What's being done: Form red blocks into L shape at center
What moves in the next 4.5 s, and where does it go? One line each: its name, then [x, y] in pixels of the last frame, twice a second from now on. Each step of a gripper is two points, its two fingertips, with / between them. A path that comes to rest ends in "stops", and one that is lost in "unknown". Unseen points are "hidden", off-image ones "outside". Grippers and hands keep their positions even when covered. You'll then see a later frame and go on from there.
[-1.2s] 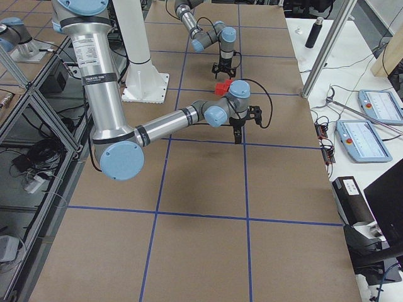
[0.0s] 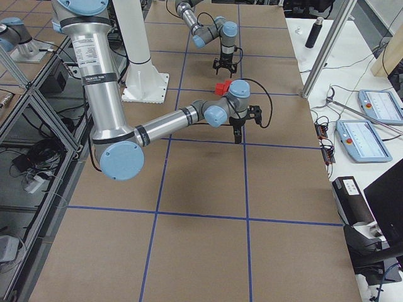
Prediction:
robot's left gripper: [217, 74]/[229, 77] [214, 52]/[226, 55] [217, 22]/[225, 26] [219, 1]/[224, 5] outside outside stops
robot's right gripper: [235, 128]/[237, 142] [235, 128]/[237, 142] [240, 132]/[241, 148] [235, 153]/[237, 172] [229, 168]/[232, 189] [228, 171]/[231, 192] [228, 173]/[231, 194] stops

